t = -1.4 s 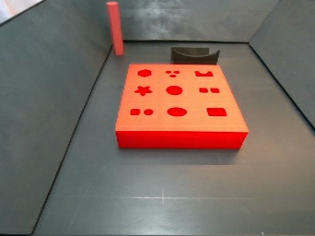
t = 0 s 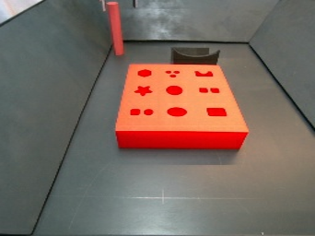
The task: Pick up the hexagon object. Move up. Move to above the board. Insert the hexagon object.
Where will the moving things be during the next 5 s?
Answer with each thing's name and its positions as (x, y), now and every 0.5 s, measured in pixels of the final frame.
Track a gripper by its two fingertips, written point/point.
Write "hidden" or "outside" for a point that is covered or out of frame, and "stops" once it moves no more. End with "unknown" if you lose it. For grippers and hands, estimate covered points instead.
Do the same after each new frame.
red hexagonal peg: (116, 29) (116, 29) (115, 29) (115, 29) (114, 29) (114, 26) (114, 22) (119, 6) (126, 0) (129, 0) (132, 0)
gripper: (135, 8)/(107, 11) (124, 8)/(98, 12) (125, 13)/(99, 17) (125, 17)/(100, 20) (119, 17)/(107, 19) (119, 17)/(107, 19) (119, 14)/(107, 15) outside outside outside outside

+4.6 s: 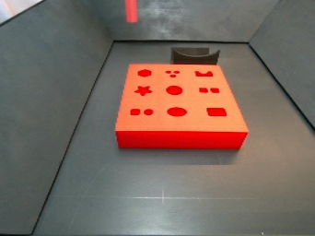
red hexagonal peg: (129, 0) (133, 0) (137, 0) (143, 0) (149, 0) (147, 11) (144, 21) (143, 30) (148, 34) (146, 36) (145, 38)
gripper: outside outside outside outside outside (142, 8)/(120, 7) (155, 18)/(137, 17) (155, 18)/(137, 18) (159, 21)/(141, 21) (156, 22)/(138, 23) (154, 24)/(137, 25)

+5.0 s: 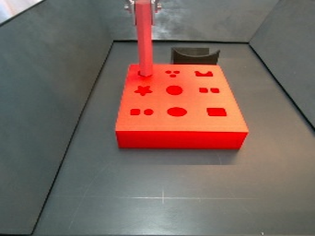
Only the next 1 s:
red hexagonal peg: (145, 38) (140, 43) (145, 59)
gripper: (154, 24)/(137, 25) (150, 30)/(133, 31) (154, 47)/(137, 48)

